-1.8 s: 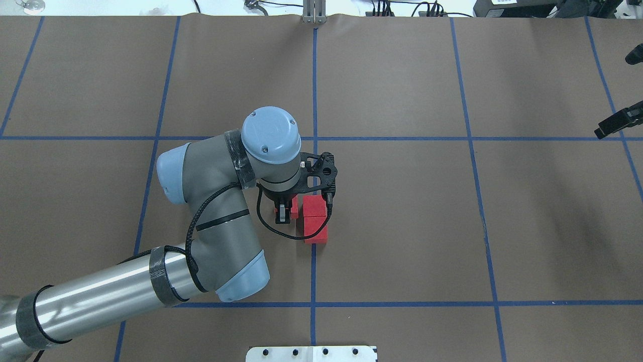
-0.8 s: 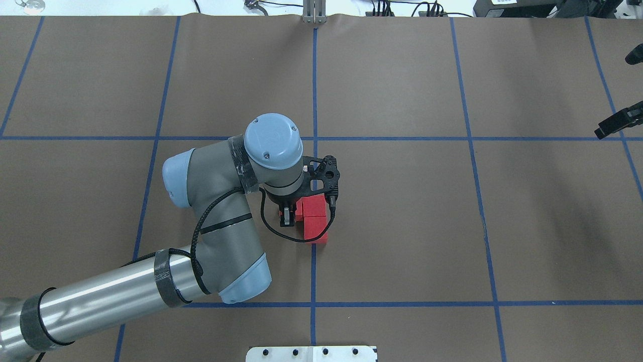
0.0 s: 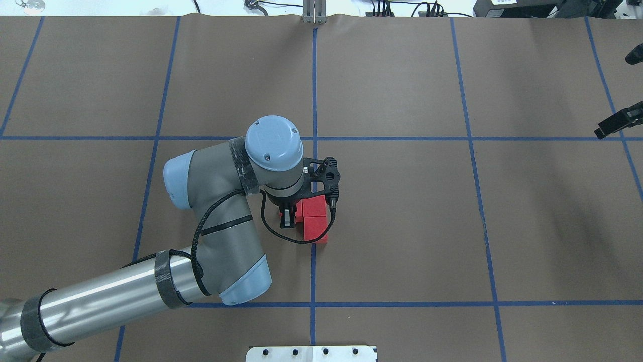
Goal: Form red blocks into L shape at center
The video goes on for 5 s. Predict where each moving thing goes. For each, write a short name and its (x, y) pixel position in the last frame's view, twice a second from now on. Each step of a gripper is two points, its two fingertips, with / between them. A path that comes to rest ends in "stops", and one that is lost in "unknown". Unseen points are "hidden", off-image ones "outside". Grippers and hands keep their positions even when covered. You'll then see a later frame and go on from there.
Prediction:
robot's left gripper: (293, 199)/(293, 221) (293, 200)/(293, 221) (292, 200)/(292, 221) (293, 200)/(292, 222) (293, 201)/(293, 222) (292, 199)/(292, 222) (293, 198)/(292, 222) (306, 189)/(302, 223) (309, 174)/(305, 213) (284, 126)/(282, 167) (196, 57)/(202, 99)
robot's right gripper: (603, 136)/(638, 123) (602, 136)/(638, 123) (602, 136)/(638, 122) (602, 136)/(638, 123) (602, 136)/(638, 123) (603, 136)/(638, 123) (602, 136)/(638, 123) (603, 136)/(638, 123) (604, 137)/(639, 123) (641, 139)/outside outside

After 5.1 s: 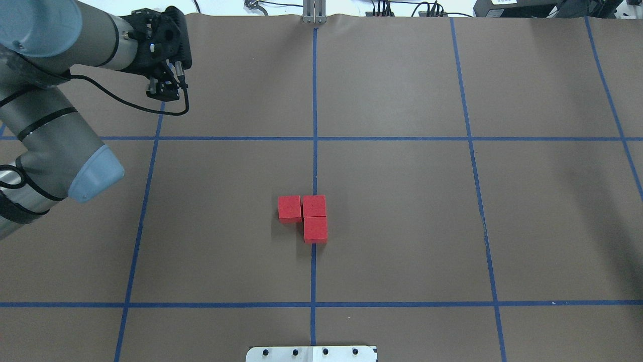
robot's left gripper: (181, 46)/(189, 90) (132, 8)/(144, 51) outside/(109, 36) (25, 17)/(57, 55) outside outside outside outside outside outside outside

